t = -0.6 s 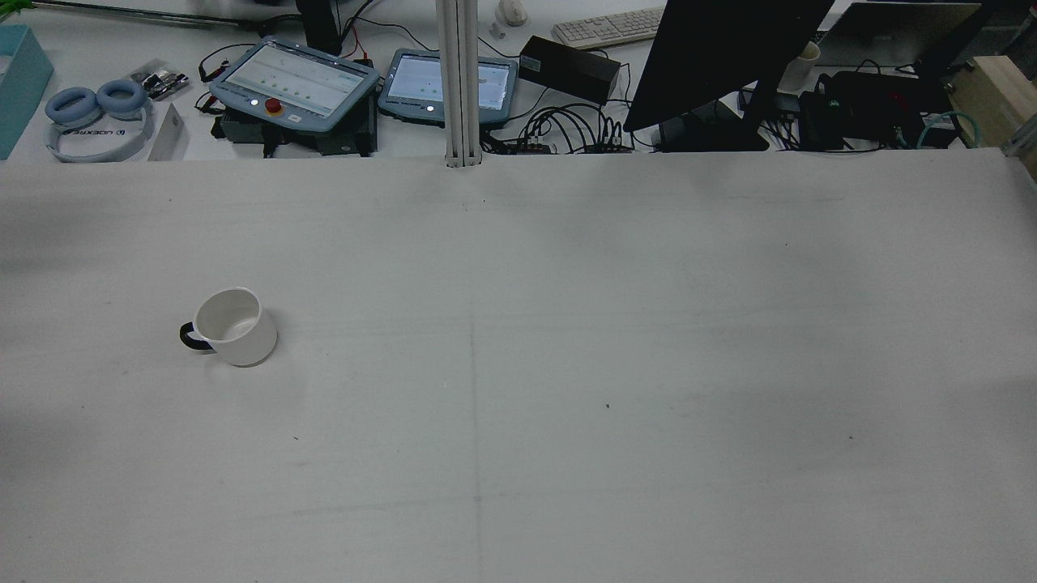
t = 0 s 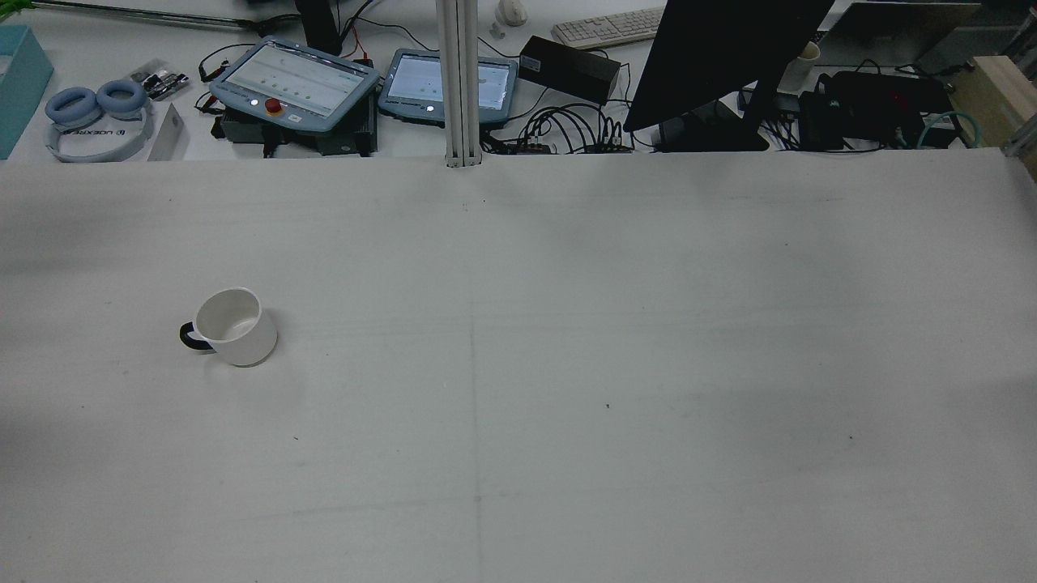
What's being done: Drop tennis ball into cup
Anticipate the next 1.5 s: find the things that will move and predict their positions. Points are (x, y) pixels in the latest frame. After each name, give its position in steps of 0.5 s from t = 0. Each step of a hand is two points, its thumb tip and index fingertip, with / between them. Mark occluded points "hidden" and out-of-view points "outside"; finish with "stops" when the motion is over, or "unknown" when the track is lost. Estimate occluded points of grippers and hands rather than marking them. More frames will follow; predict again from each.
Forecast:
yellow tennis ball: hidden hidden (169, 246) (232, 316)
five-fingered robot hand: outside outside (196, 269)/(207, 249) (241, 293)/(271, 269)

